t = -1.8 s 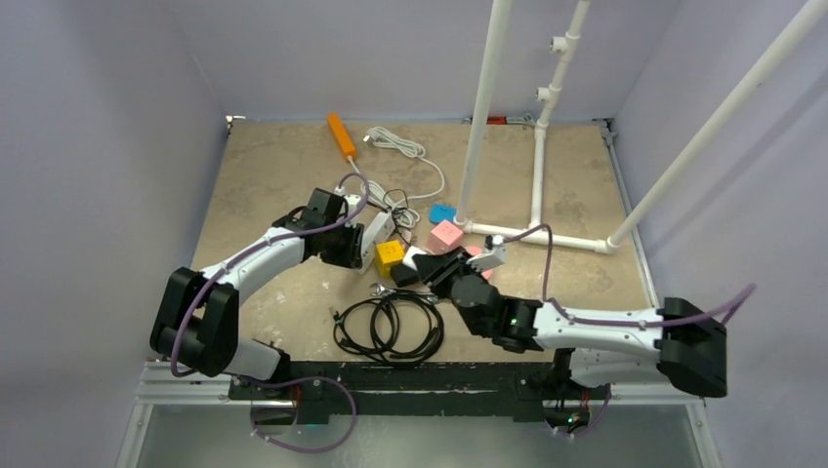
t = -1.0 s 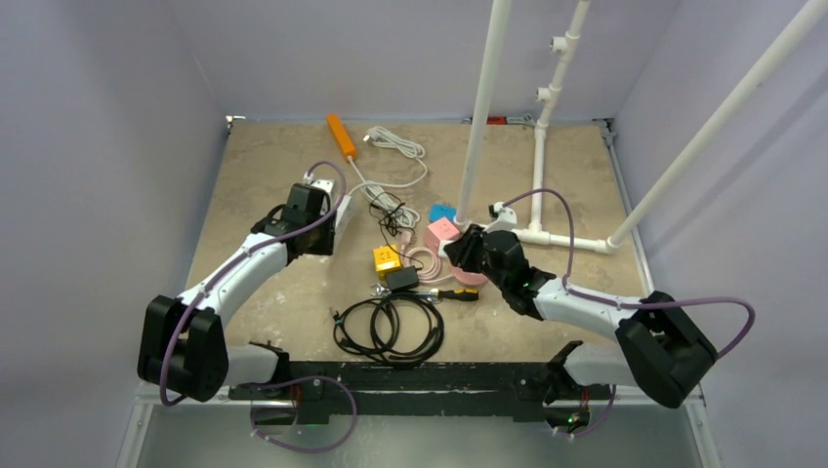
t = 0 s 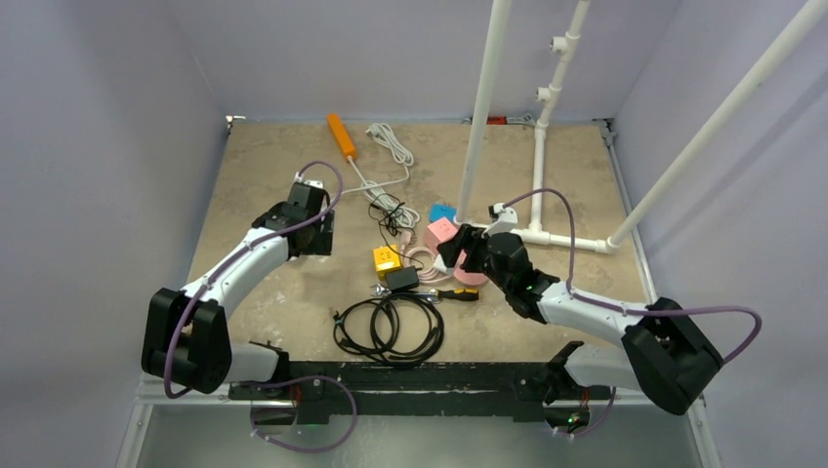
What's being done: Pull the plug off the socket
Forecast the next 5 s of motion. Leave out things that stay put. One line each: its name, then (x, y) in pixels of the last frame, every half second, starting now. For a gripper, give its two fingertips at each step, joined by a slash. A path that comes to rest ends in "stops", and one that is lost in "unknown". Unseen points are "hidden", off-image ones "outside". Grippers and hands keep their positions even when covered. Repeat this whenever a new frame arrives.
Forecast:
yellow cube socket: (387, 261) (387, 261) (387, 261) (386, 260) (385, 258) (384, 256) (381, 243) (392, 259) (401, 268) stops
black power adapter: (402, 278) (402, 278) (402, 278) (402, 277) (400, 276) (398, 276) (391, 266) (410, 267) (421, 271) stops
robot's left gripper: (293, 246)/(321, 248) (338, 234)/(363, 240) (367, 266)/(387, 273) (375, 274)/(387, 278) (378, 275)/(387, 278) (379, 277)/(386, 279) (370, 265)/(391, 273) (365, 232)/(387, 248) (383, 258)/(402, 275) (383, 275)/(403, 291) (386, 277)/(406, 292)
robot's right gripper: (439, 245)/(462, 247) (426, 262)/(444, 259) (413, 280)/(427, 278) (402, 282)/(416, 282) (400, 278)/(411, 280) (398, 277)/(407, 278) (395, 273)/(401, 274) (407, 261)/(414, 259) (418, 262)/(426, 259) stops

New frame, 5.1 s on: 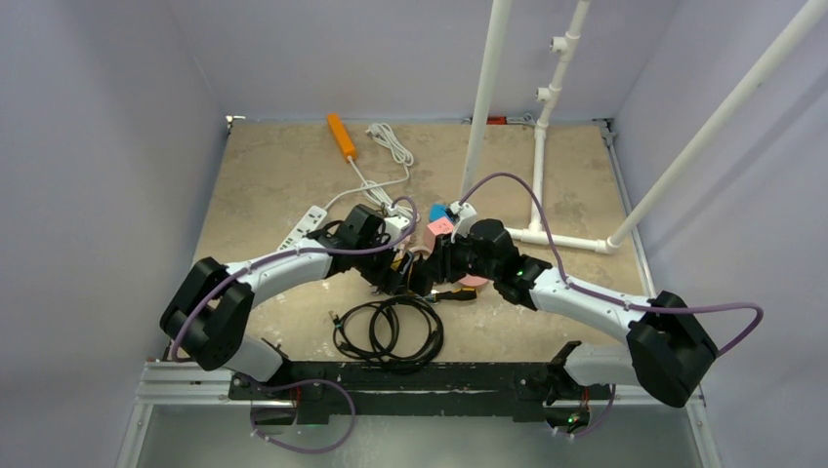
yellow cube socket: (401, 270) (401, 270) (396, 264) (386, 240) stops
black power adapter: (422, 274) (422, 274) (415, 266) (408, 240) stops
robot's left gripper: (388, 278)/(408, 292) (395, 283)/(408, 292) (389, 275)/(403, 283) (382, 253)/(396, 260) stops
robot's right gripper: (419, 268)/(426, 264) (419, 268)/(427, 265) (414, 251)/(437, 241) (400, 240)/(418, 225) (402, 246)/(417, 234) (401, 247)/(411, 239) stops

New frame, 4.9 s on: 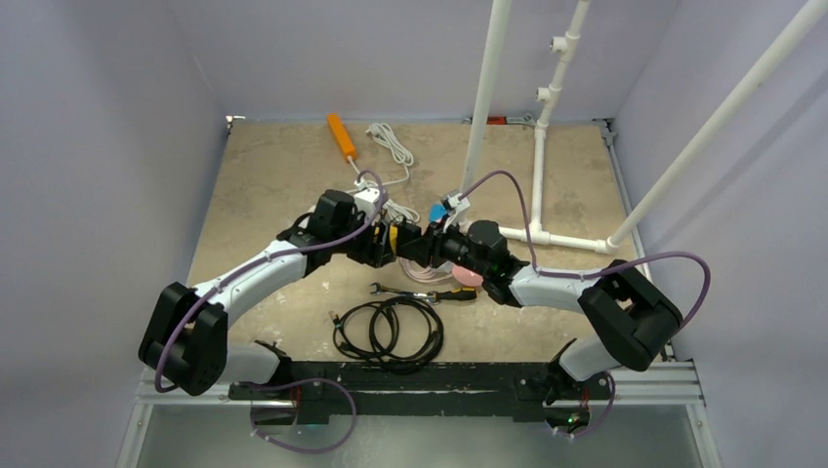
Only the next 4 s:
yellow cube socket: (387, 239) (387, 247) (375, 243) (355, 239) (347, 237) stops
black power adapter: (410, 239) (413, 242) (420, 237) (428, 237) (426, 244) (422, 252) stops
robot's left gripper: (379, 251)/(395, 258) (374, 254)/(391, 263) (360, 251)/(378, 258) (337, 254)/(356, 257) (335, 253)/(354, 256) (331, 252)/(359, 256) (324, 227)/(359, 232) (282, 212)/(321, 207) (253, 196)/(296, 191)
robot's right gripper: (403, 245)/(410, 241) (405, 247)/(412, 243) (413, 241)/(420, 238) (424, 235)/(433, 233) (418, 243)/(426, 241) (412, 242)/(432, 236) (424, 223)/(454, 214) (494, 196)/(528, 199) (560, 178)/(597, 190)

